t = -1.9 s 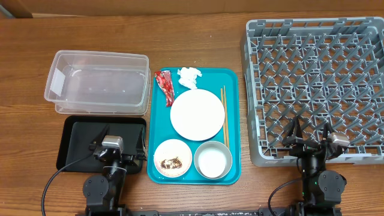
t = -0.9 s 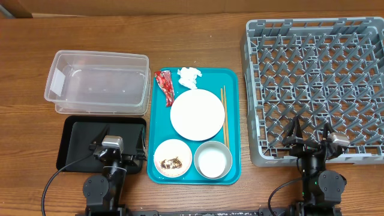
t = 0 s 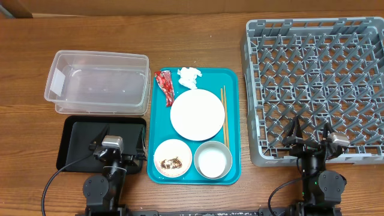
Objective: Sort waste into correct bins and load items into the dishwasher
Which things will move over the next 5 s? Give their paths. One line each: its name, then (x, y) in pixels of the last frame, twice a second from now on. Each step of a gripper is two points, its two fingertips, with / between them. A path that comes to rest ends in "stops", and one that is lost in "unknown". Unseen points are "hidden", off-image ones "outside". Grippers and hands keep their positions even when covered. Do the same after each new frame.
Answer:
robot's left gripper: (109, 125)/(141, 128) (109, 125)/(141, 128) (109, 125)/(141, 128) (109, 125)/(141, 128) (109, 125)/(141, 128) (109, 125)/(141, 128) (110, 125)/(141, 128) (110, 125)/(142, 128) (134, 126)/(158, 136) (129, 129)/(156, 128) (172, 126)/(195, 127)
robot's right gripper: (296, 120)/(329, 126) (296, 120)/(329, 126) (295, 120)/(328, 126) (285, 122)/(318, 121) (298, 124)/(339, 124) (277, 109)/(308, 107) (236, 125)/(266, 123) (238, 112)/(271, 108) stops

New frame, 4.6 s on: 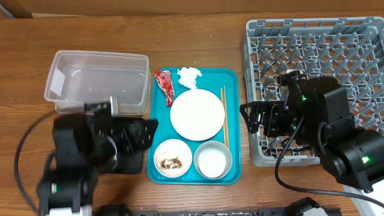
white cup: (212, 162) (212, 162) (212, 162) (213, 164) (213, 164) (213, 164) (209, 152) (198, 110) (200, 91) (203, 96) (197, 97)
robot's left gripper: (130, 123)/(156, 120) (180, 133)/(206, 138) (193, 141)/(206, 146) (192, 140)/(208, 147) (191, 143)/(207, 150) (198, 156)/(205, 159) (197, 155)/(197, 155) (180, 104)/(180, 104) (182, 91)/(182, 91) (187, 95)/(187, 95) (187, 94)/(187, 94)
robot's right gripper: (239, 112)/(272, 108) (239, 113)/(272, 109) (240, 115)/(273, 112) (240, 117)/(273, 114) (240, 117)/(273, 114) (240, 117)/(273, 114) (245, 112)/(279, 113) (248, 106)/(281, 110) (213, 113)/(233, 97) (201, 117)/(210, 100) (200, 120)/(206, 100)

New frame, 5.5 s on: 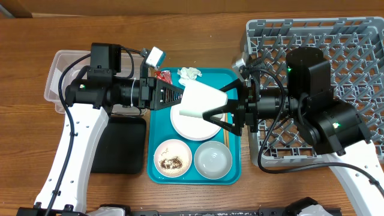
white cup: (202, 100) (208, 99) (264, 106) (278, 123) (281, 113) (280, 124) (272, 125) stops
robot's left gripper: (190, 96)/(190, 96) (190, 95)/(190, 95) (162, 98)/(180, 93) (94, 114)/(130, 105) (91, 112)/(127, 102) (99, 110)/(132, 100) (101, 111)/(134, 104) stops
robot's right gripper: (200, 118)/(207, 98) (207, 113)/(217, 99) (268, 121)/(291, 124) (270, 121)/(291, 127) (276, 113)/(296, 120) (274, 124)/(294, 131) (265, 122)/(296, 132) (237, 112)/(264, 112) (215, 154)/(237, 148) (226, 162)/(236, 160) (229, 166)/(232, 165)

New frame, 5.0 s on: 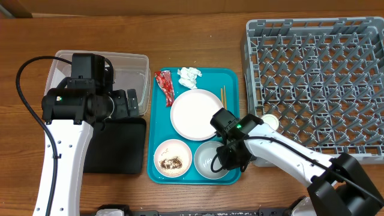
grey bowl: (213, 160) (218, 160) (245, 97) hidden (348, 66) (348, 67) (346, 68) (342, 68) (332, 69) (328, 69) (328, 70)
robot's right gripper: (229, 166)/(232, 165) (237, 157)/(237, 157) (272, 101)/(272, 101) (351, 83)/(352, 83) (355, 81)/(355, 81) (357, 81)/(357, 81) (357, 81)/(357, 81) (351, 81)/(351, 81) (328, 82)/(345, 84) (288, 67)/(309, 67) (222, 99)/(236, 100)

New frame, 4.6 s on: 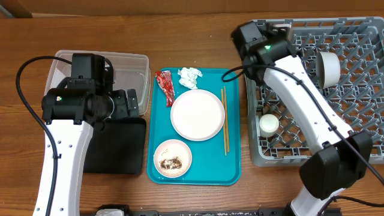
large pale pink plate: (197, 115) (197, 115) (197, 115) (193, 118) (190, 121) (194, 105) (217, 64) (284, 44) (311, 50) (307, 60) (304, 70)
robot's right gripper: (270, 67)/(297, 67) (219, 108)/(232, 110) (200, 130)/(214, 134) (206, 134)/(216, 140) (212, 138)/(212, 138) (214, 128)/(214, 128) (248, 74)/(248, 74) (333, 60)/(334, 60) (334, 70)/(334, 70) (316, 75)/(338, 80) (281, 68)/(308, 71)

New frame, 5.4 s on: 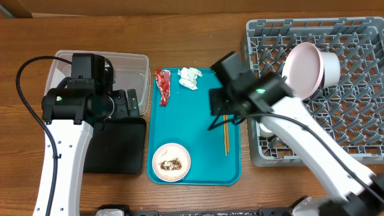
robot's right gripper: (212, 106)/(232, 103) (213, 122)/(228, 118) (215, 125)/(226, 122) (218, 129)/(226, 127) (221, 116)/(233, 114) (221, 121)/(231, 120) (222, 123)/(222, 123) (217, 103)/(222, 102) (216, 127)/(230, 123) (221, 129)/(227, 127) (223, 122)/(223, 121)

